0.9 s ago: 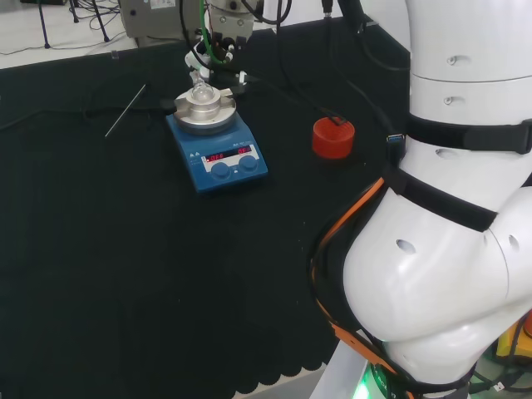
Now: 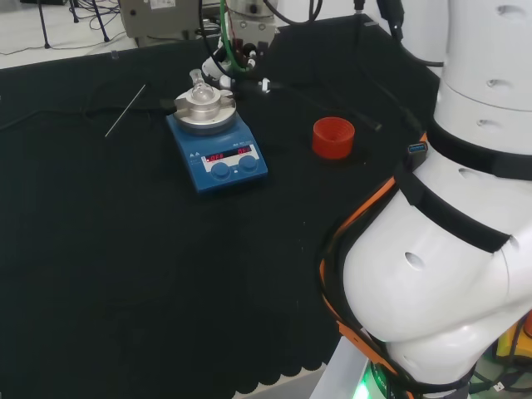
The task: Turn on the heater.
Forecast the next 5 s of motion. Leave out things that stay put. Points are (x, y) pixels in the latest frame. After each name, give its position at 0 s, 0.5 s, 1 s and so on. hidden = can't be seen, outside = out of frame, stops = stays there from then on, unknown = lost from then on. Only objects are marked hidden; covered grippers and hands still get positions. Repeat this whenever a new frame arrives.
robot's hand: (219, 63) (241, 75) (269, 82) (284, 90) (298, 109) (298, 127) (289, 147) (272, 158) (263, 165) (255, 168) (251, 171)

